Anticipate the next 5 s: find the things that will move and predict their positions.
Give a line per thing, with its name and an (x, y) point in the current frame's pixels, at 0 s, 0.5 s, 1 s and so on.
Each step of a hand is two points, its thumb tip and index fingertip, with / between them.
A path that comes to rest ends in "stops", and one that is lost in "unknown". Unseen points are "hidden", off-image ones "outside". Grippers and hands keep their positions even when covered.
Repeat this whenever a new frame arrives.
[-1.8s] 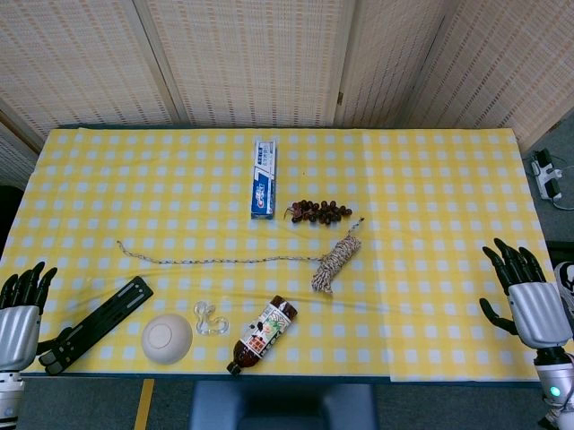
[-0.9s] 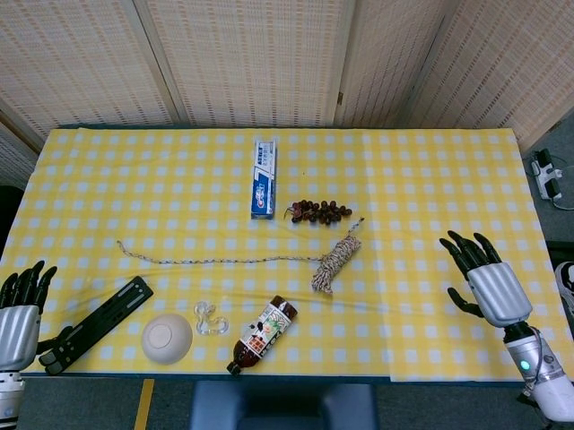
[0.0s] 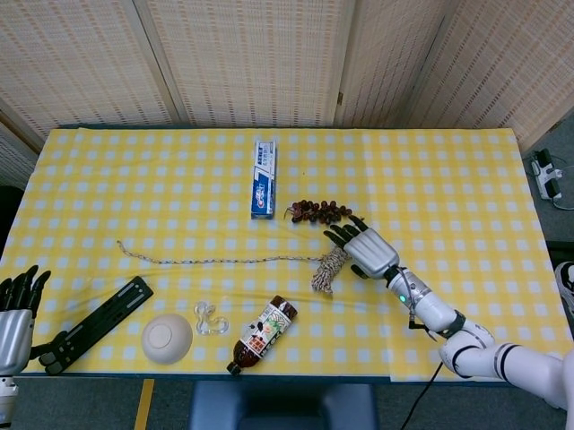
speckled rope bundle: (323, 262) (323, 261) (322, 260) (319, 259) (317, 258) (317, 255) (318, 247) (323, 242) stops
left robot hand: (65, 332)/(49, 271) (68, 332)/(51, 271) (70, 331)/(56, 271) (96, 303)/(92, 254) (125, 278)/(131, 242) (162, 269)/(167, 249) (166, 266)/(169, 254) (165, 265)/(166, 256) stops
right robot hand: (352, 267)/(325, 232) (342, 266)/(322, 243) (340, 263)/(328, 248) (337, 263)/(326, 248) (335, 262)/(324, 247) (335, 258)/(324, 243) (336, 250)/(326, 233) (343, 245)/(334, 229) stops

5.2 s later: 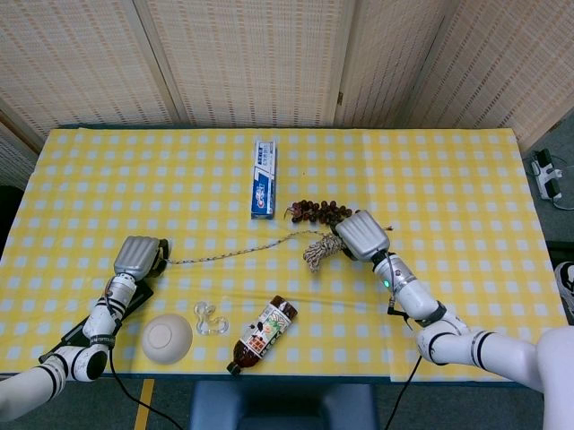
speckled rope bundle: (323, 246) (291, 262) (261, 270) (237, 264) (239, 226) (268, 202) (273, 220) (258, 255) (242, 272) (232, 263) (234, 238)
left robot hand: (165, 262)/(166, 257) (167, 244)/(168, 238) (194, 232)/(196, 226) (213, 236)/(216, 230) (198, 257)/(200, 251) (172, 262)/(173, 257) (161, 247)/(162, 241) (180, 234)/(181, 229) (213, 231)/(215, 226) (227, 239)/(230, 233) (215, 249)/(217, 243)
right robot hand: (343, 248)/(334, 232) (313, 266)/(303, 248) (280, 275)/(273, 258) (247, 273)/(246, 256) (244, 237)/(251, 219) (272, 211)/(283, 189) (283, 232)/(286, 205) (274, 268)/(267, 242) (256, 286)/(250, 264) (243, 279)/(242, 256) (239, 253)/(243, 230)

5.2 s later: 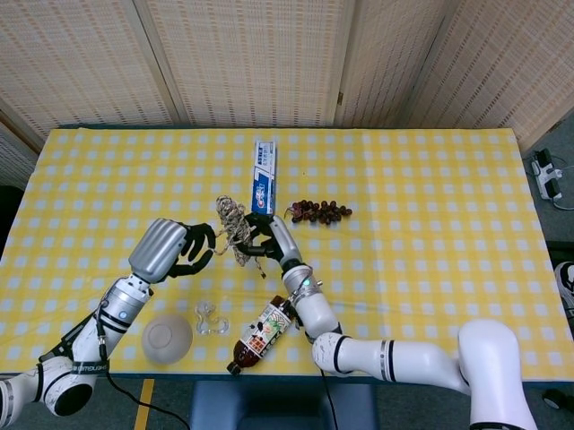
speckled rope bundle: (235, 229) (258, 210) (262, 211) (254, 228) (239, 256) (233, 262) (225, 249) (227, 228) (236, 217) (244, 213) (252, 213)
left robot hand: (211, 252)/(213, 246) (180, 246)/(181, 241) (172, 241)/(173, 237) (181, 237)/(183, 232) (201, 233)/(204, 228) (212, 231)/(215, 226) (221, 241)/(224, 234) (218, 243)/(221, 235) (207, 240)/(209, 234) (200, 245)/(206, 230) (193, 256)/(202, 225)
right robot hand: (238, 245)/(243, 221) (261, 223)/(270, 197) (267, 222)/(275, 195) (263, 241)/(264, 214) (250, 268)/(248, 245) (243, 273)/(242, 254) (233, 262)/(235, 242) (230, 241)/(235, 221) (239, 228)/(246, 207) (248, 224)/(255, 202) (259, 224)/(264, 203)

